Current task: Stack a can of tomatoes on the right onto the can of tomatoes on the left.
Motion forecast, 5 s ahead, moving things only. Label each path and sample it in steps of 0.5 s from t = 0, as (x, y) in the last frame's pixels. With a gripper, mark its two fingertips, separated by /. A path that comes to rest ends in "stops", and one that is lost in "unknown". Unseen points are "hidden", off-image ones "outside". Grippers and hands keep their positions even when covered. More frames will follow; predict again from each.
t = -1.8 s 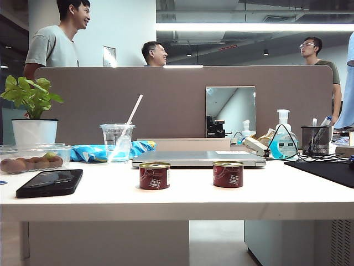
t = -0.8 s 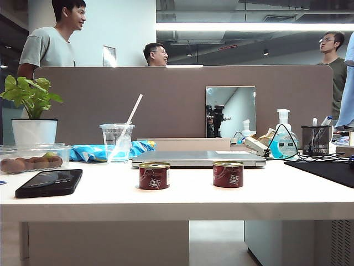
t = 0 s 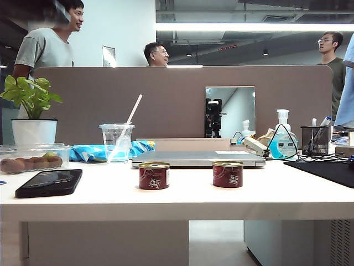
dark red tomato can: (228, 174) (228, 174) (228, 174) (228, 174) (226, 174) (183, 151) (152, 148) (155, 154) (157, 155) (155, 155) (153, 156)
robot's left gripper: (68, 24)/(68, 24) (69, 46)/(69, 46) stops
robot's right gripper: outside (263, 72)/(290, 72) (218, 146)/(251, 140) (208, 170)/(240, 163) (216, 171)/(235, 167) (161, 120)/(180, 118) (135, 151)/(156, 148) (149, 151)/(170, 146) (147, 153)/(168, 149) (135, 142)/(169, 136) (169, 62)/(182, 62)

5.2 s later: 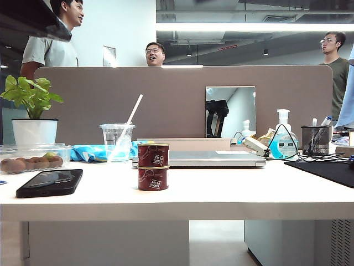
robot's left gripper: (70, 35)/(70, 35) outside (51, 32)/(51, 32) (77, 46)/(77, 46) (77, 47)/(77, 47) (77, 48)/(77, 48) (77, 48)/(77, 48) (77, 48)/(77, 48) (38, 10)/(38, 10) outside outside
robot's right gripper: outside outside outside (334, 41)/(335, 41) outside outside outside outside stops

